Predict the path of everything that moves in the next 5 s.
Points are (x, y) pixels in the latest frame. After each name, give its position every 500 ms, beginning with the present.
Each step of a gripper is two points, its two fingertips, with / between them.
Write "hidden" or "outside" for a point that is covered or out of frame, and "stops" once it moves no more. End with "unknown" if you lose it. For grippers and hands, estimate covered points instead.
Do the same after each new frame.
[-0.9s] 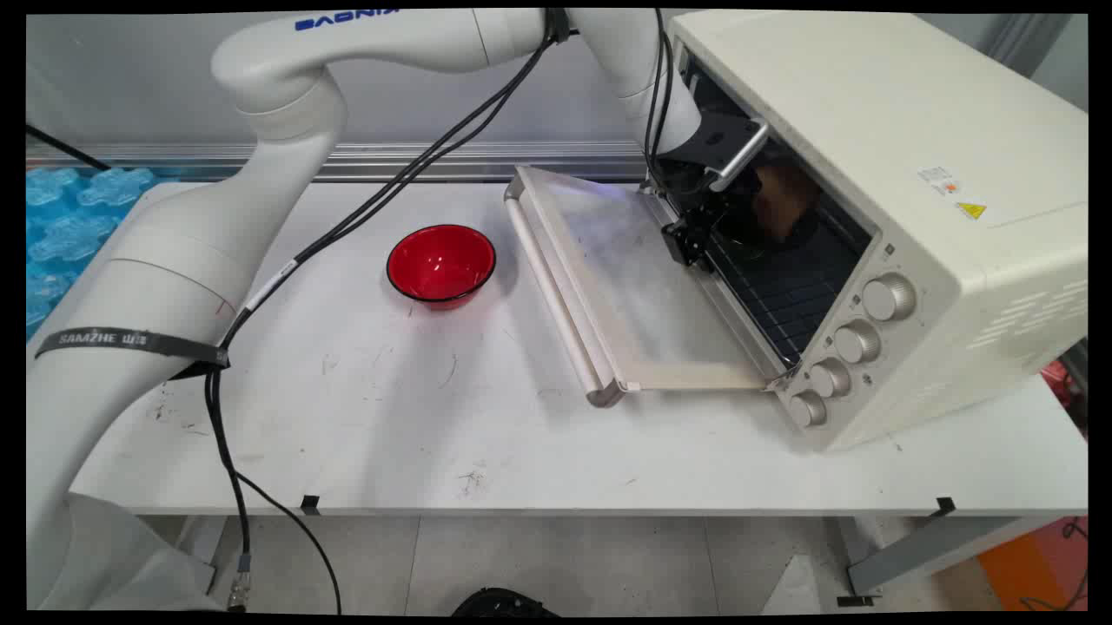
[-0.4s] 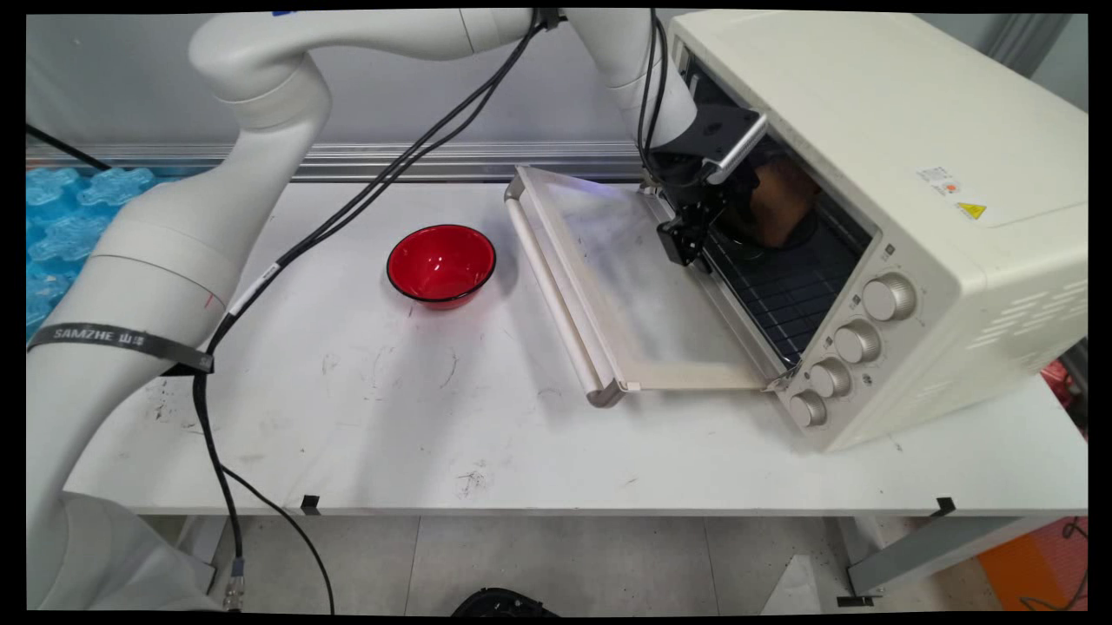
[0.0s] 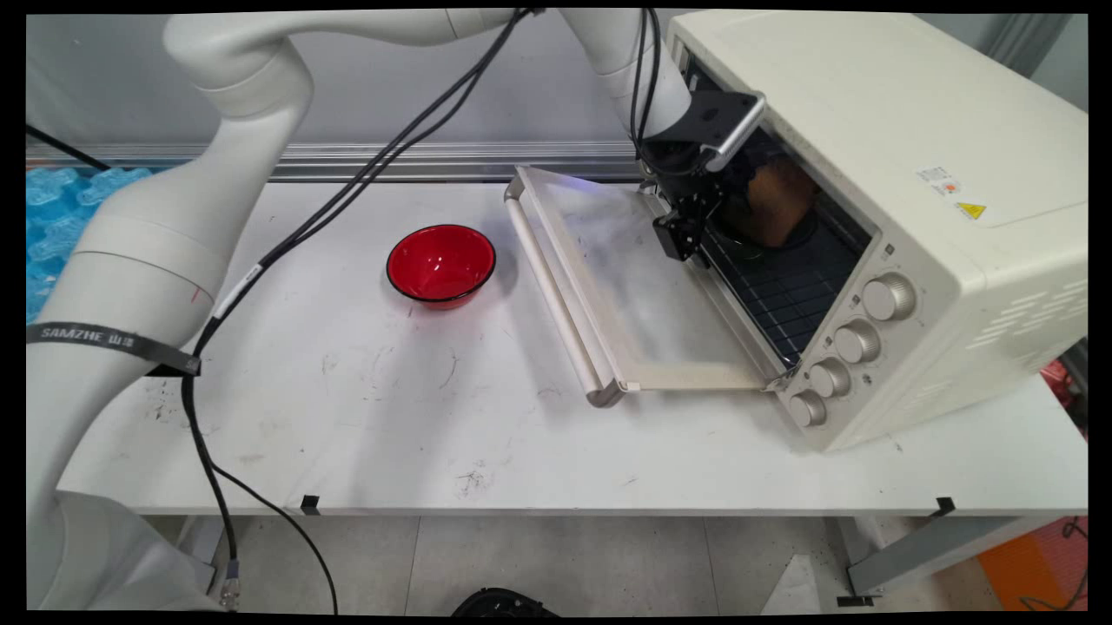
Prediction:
black robot gripper: (698, 262)/(705, 254) (685, 251)/(692, 244) (661, 230)/(670, 223) (615, 224)/(623, 217) (557, 230)/(565, 222) (508, 246)/(516, 238) (461, 264)/(468, 257) (449, 285)/(456, 277) (458, 303)/(465, 294) (480, 312)/(487, 304) (504, 309)/(509, 300)

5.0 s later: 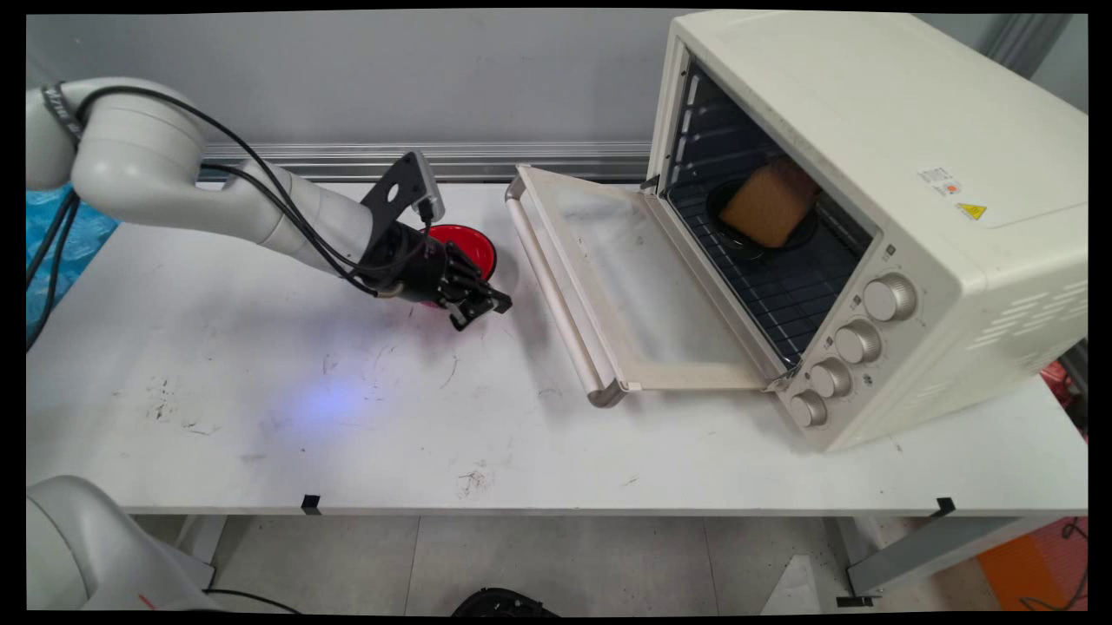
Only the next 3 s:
glass oven door with handle: (631, 281) (631, 281) (631, 281) (633, 279) (637, 273) (645, 262) (653, 254)
black robot gripper: (504, 309)/(509, 300) (523, 304)/(529, 295) (536, 302)/(541, 293) (539, 300)/(544, 291) (546, 289)/(550, 280) (557, 269)/(561, 260) (568, 250)/(572, 241)

